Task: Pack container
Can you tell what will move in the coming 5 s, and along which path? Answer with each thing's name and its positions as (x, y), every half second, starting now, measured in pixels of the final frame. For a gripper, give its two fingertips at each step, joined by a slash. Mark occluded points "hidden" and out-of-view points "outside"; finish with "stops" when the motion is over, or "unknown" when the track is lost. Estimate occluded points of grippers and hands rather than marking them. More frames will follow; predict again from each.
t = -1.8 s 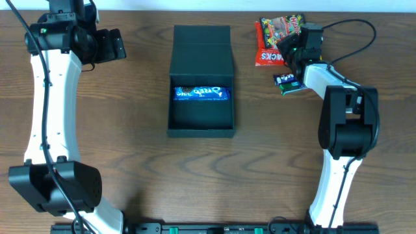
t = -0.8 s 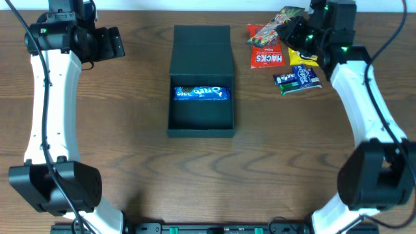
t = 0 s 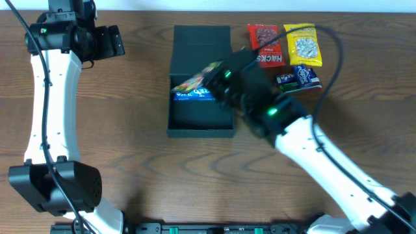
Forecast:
colourful candy bag with silver back: (200, 78) (196, 92) (193, 102) (194, 98) (194, 94) (194, 92) (194, 91) (194, 91) (195, 94) (196, 102) (197, 108)
robot's right gripper: (206, 75)/(206, 75) (195, 94)/(195, 94) (197, 100)/(197, 100) (181, 70)/(194, 97) (173, 61)/(205, 61) (208, 79)/(234, 63) (202, 90)/(219, 77) (199, 89)/(216, 76) (199, 98)/(214, 86) (201, 101)/(215, 89) (202, 104)/(202, 104)

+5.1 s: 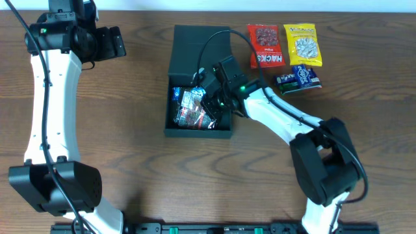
robot's right gripper: (201, 106)/(201, 106) (201, 112)/(201, 112) (191, 102)/(191, 102) (186, 109)/(186, 109) (205, 50)/(216, 43) (235, 35)/(253, 43) (251, 62)/(263, 80) (253, 58)/(265, 74) (252, 59)/(263, 74) (257, 62)/(261, 66) (258, 59)/(258, 59)

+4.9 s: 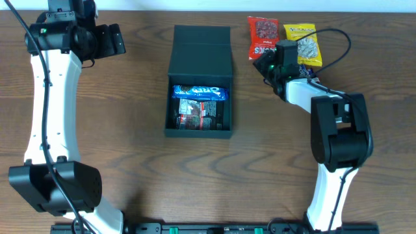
red Hacks candy bag: (263, 38) (263, 38) (263, 38) (264, 38) (260, 37) (254, 35) (247, 31) (216, 60) (195, 100) (198, 110) (199, 119)
robot's right gripper: (260, 59)/(260, 59) (253, 33)/(266, 44) (262, 49)/(271, 64) (262, 48)/(269, 61) (264, 48)/(264, 48) (263, 36)/(263, 36) (253, 27)/(253, 27) (222, 57)/(222, 57) (201, 95)/(201, 95) (206, 112)/(206, 112) (201, 118)/(201, 118)

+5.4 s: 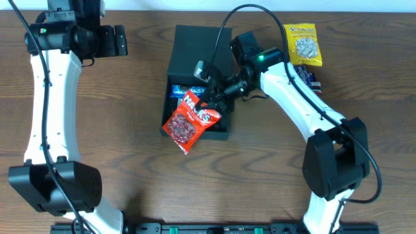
red Hacks candy bag: (190, 122) (192, 119) (194, 116) (194, 116) (193, 116) (188, 114) (189, 110) (191, 107) (196, 104) (203, 102) (210, 101)
dark box with open lid: (198, 83) (198, 83) (198, 83) (198, 83) (198, 83) (194, 80) (192, 79) stops
blue Oreo pack: (198, 92) (198, 92) (198, 92) (198, 92) (198, 92) (195, 90) (193, 88) stops
robot's right gripper: (195, 107)/(195, 107) (194, 94)/(211, 75) (203, 90)/(227, 92) (194, 107)/(220, 125) (194, 106)/(214, 122) (198, 113)/(206, 120) (202, 114)/(202, 114) (200, 105)/(200, 105) (208, 98)/(208, 98) (208, 95)/(230, 89) (227, 65)/(227, 65)

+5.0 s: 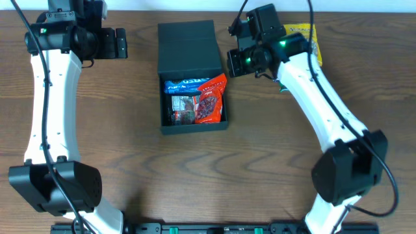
robot's left gripper: (94, 34)/(128, 36) (94, 35)/(128, 36) (94, 35)/(129, 36) (94, 35)/(128, 36) (94, 35)/(129, 36) (95, 36)/(129, 38) (96, 39)/(129, 41) (125, 63)/(152, 62) (151, 72)/(152, 71) (162, 77)/(163, 77) (164, 77)/(165, 77)
robot's right gripper: (227, 65)/(227, 65) (217, 99)/(217, 99) (219, 106)/(219, 106) (219, 88)/(219, 88) (219, 85)/(219, 85) (219, 93)/(219, 93) (219, 84)/(219, 84) (252, 85)/(252, 85) (246, 107)/(246, 107) (237, 110)/(237, 110) (233, 116)/(233, 116)

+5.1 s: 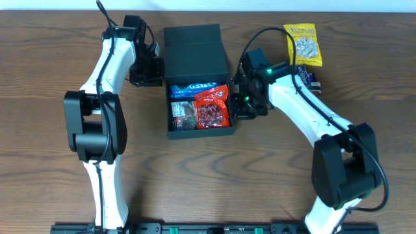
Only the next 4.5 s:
yellow candy bag: (303, 45) (303, 45) (303, 45) (303, 45) (303, 45) (303, 43) (303, 41) (308, 31) (293, 23) (260, 47)
robot's left gripper: (164, 77)/(165, 77) (164, 76)/(165, 76) (164, 77)/(165, 77) (163, 78)/(166, 77) (163, 80)/(166, 79) (162, 80)/(166, 79) (162, 80)/(166, 79) (162, 81)/(166, 80) (150, 62)/(154, 61) (131, 50)/(135, 49)
robot's right gripper: (233, 118)/(233, 118) (229, 122)/(229, 122) (264, 81)/(271, 81) (323, 42)/(342, 52) (314, 30)/(331, 39) (308, 38)/(325, 47) (306, 44)/(311, 46) (309, 40)/(310, 40) (301, 14)/(302, 14) (237, 39)/(239, 39)

